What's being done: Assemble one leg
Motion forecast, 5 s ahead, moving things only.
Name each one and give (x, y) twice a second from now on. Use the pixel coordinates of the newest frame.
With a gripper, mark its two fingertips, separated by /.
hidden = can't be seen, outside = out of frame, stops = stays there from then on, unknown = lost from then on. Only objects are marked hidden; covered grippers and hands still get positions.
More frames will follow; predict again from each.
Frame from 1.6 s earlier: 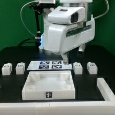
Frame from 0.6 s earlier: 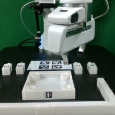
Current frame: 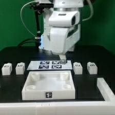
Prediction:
white square tabletop: (49, 85) (49, 85) (49, 85) (50, 84) (55, 86) (68, 90) (76, 92) (77, 92) stops
gripper: (64, 63)/(69, 57) (53, 76)/(51, 69) (51, 79)/(51, 72) (51, 76)/(51, 75) (51, 76)/(51, 75) (66, 81)/(66, 80) (75, 83)/(75, 82) (76, 83)/(75, 82) (76, 87)/(74, 79) (76, 87)/(74, 78) (82, 72)/(84, 66)

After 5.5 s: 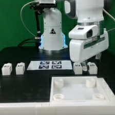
white table leg with tags: (92, 68) (92, 68) (92, 68) (92, 68) (92, 68) (93, 68) (94, 68) (93, 65) (91, 54) (88, 54) (87, 58)
gripper: (88, 69)/(97, 64) (92, 64)/(108, 61) (92, 64)/(108, 62) (87, 66)/(102, 65) (88, 67)/(103, 66) (87, 68)/(101, 67) (91, 68)/(97, 68) (90, 65)/(96, 64) (86, 49)/(93, 48) (81, 55)/(90, 53) (82, 56)/(91, 55)

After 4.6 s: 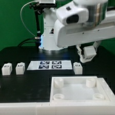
white table leg with tags: (88, 54) (87, 59) (89, 62) (92, 66) (95, 72) (98, 79) (100, 83) stops
gripper: (83, 54)/(92, 52) (81, 57)/(90, 55) (86, 60)/(97, 59) (86, 61)/(97, 60) (91, 72)/(101, 71) (95, 77)/(105, 75) (94, 81)/(104, 79) (90, 81)/(108, 78) (88, 82)/(109, 78) (87, 79)/(109, 76) (87, 80)/(109, 75)

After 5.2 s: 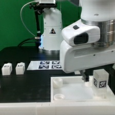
gripper: (89, 82)/(111, 77) (95, 80)/(105, 79) (94, 78)/(104, 80) (96, 77)/(100, 82) (92, 77)/(112, 83) (88, 81)/(113, 80) (93, 81)/(110, 80) (96, 79)/(105, 82) (99, 78)/(104, 82) (90, 80)/(113, 84) (92, 78)/outside

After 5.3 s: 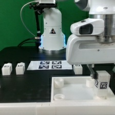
white square tabletop: (78, 92) (78, 92) (78, 92) (78, 92) (78, 92) (78, 92) (78, 92) (78, 92) (77, 92) (76, 92) (75, 92)
white table leg with tags: (102, 85) (101, 85) (100, 86) (100, 86) (100, 86) (100, 86) (100, 86) (100, 86) (99, 86) (98, 85) (96, 85)
gripper: (96, 78)/(111, 77) (97, 77)/(107, 80) (98, 77)/(103, 81) (91, 79)/(110, 83) (91, 79)/(113, 79) (96, 79)/(109, 79) (94, 78)/(104, 80) (98, 76)/(101, 80) (95, 76)/(108, 83) (92, 76)/(114, 81) (78, 81)/(102, 81)

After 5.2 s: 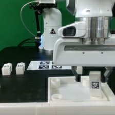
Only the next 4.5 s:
white table leg with tags: (95, 85) (94, 85) (97, 86) stops
gripper: (79, 81)/(103, 82) (86, 81)/(97, 82) (88, 83)/(96, 86) (89, 81)/(93, 85) (91, 78)/(105, 86) (92, 78)/(114, 82) (84, 81)/(107, 80) (86, 84)/(108, 82) (92, 83)/(103, 83) (94, 82)/(103, 85)

